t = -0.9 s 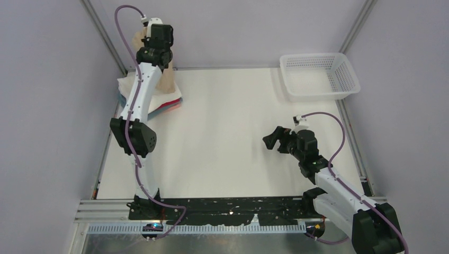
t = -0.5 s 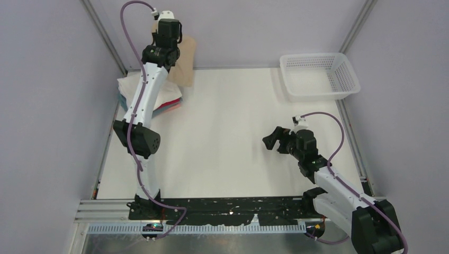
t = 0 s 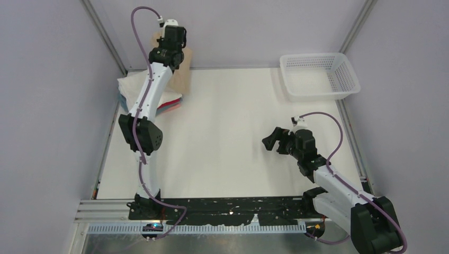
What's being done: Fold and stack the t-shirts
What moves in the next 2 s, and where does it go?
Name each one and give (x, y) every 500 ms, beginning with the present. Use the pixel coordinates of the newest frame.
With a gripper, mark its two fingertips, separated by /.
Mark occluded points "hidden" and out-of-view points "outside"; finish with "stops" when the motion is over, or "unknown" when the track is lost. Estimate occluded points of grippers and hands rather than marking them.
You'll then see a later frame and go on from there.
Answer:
folded tan t-shirt: (173, 65) (166, 77) (157, 85) (155, 86) (154, 87)
robot's left gripper: (166, 57)/(167, 57) (154, 73)/(155, 72) (137, 86)/(138, 86) (131, 90)/(136, 89) (114, 85)/(135, 78)

